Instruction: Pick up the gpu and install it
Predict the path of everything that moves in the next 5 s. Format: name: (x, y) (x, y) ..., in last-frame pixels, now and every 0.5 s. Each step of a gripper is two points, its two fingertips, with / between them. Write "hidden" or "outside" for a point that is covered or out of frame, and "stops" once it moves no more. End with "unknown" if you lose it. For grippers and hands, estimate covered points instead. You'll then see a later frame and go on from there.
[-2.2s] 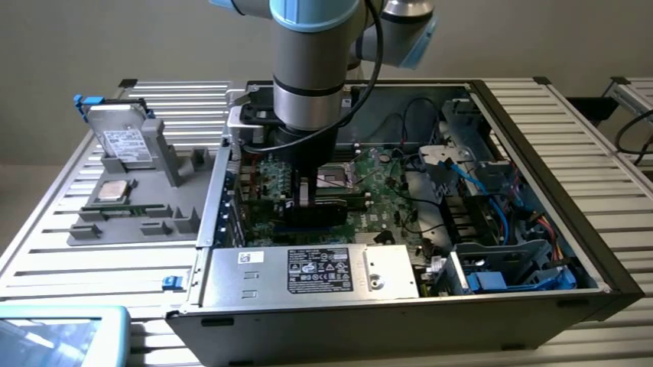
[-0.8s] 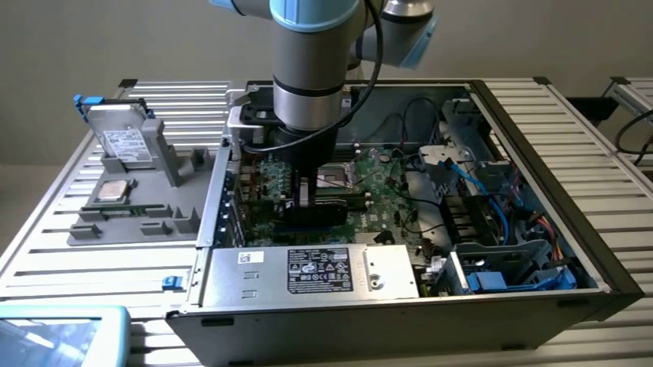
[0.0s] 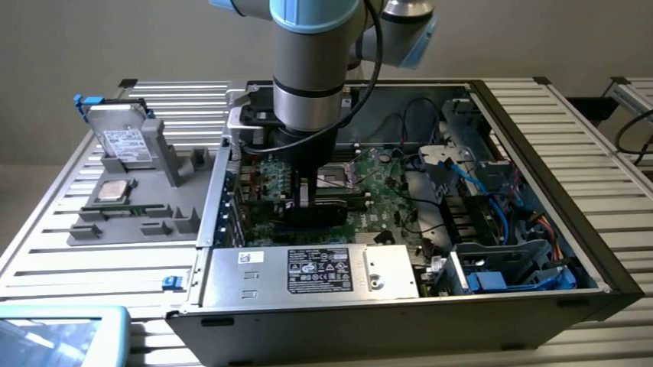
gripper: (300, 210)/(300, 219) (300, 210)/(300, 219) (300, 210)/(300, 219) (300, 211)/(300, 220) (300, 212)/(300, 221) (300, 213)/(300, 222) (300, 213)/(300, 222) (301, 211)/(301, 222) (302, 206)/(302, 219) (302, 196)/(302, 209) (302, 187)/(302, 200)

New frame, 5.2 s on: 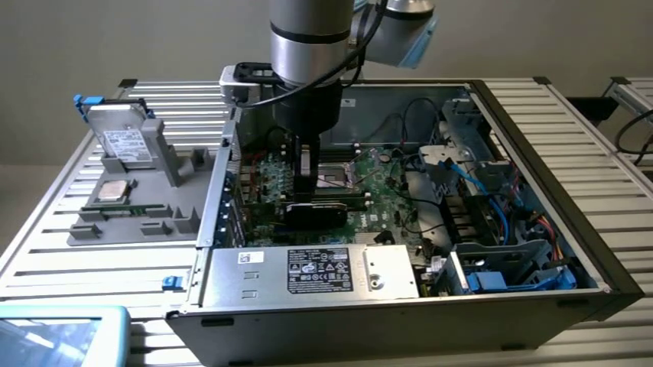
gripper: (301, 185)/(302, 198) (301, 185)/(302, 198) (301, 185)/(302, 198) (301, 187)/(302, 197) (301, 191)/(301, 192) (297, 194)/(297, 195) (292, 195)/(292, 196) stops

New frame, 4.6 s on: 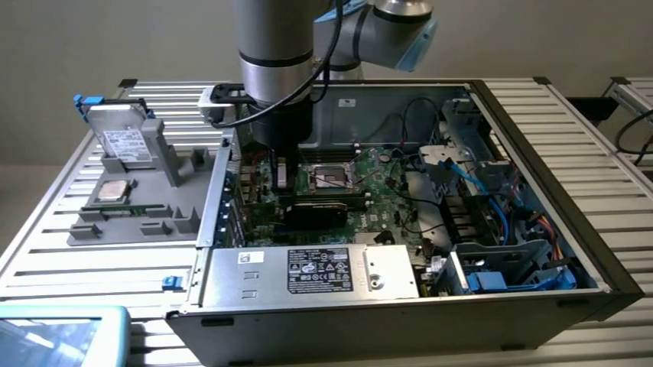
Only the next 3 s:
gripper: (287, 200)/(287, 201) (288, 194)/(288, 195) (300, 192)/(300, 193) (302, 195)/(302, 196) (303, 199)/(303, 200) (303, 196)/(303, 197) (300, 191)/(300, 192)

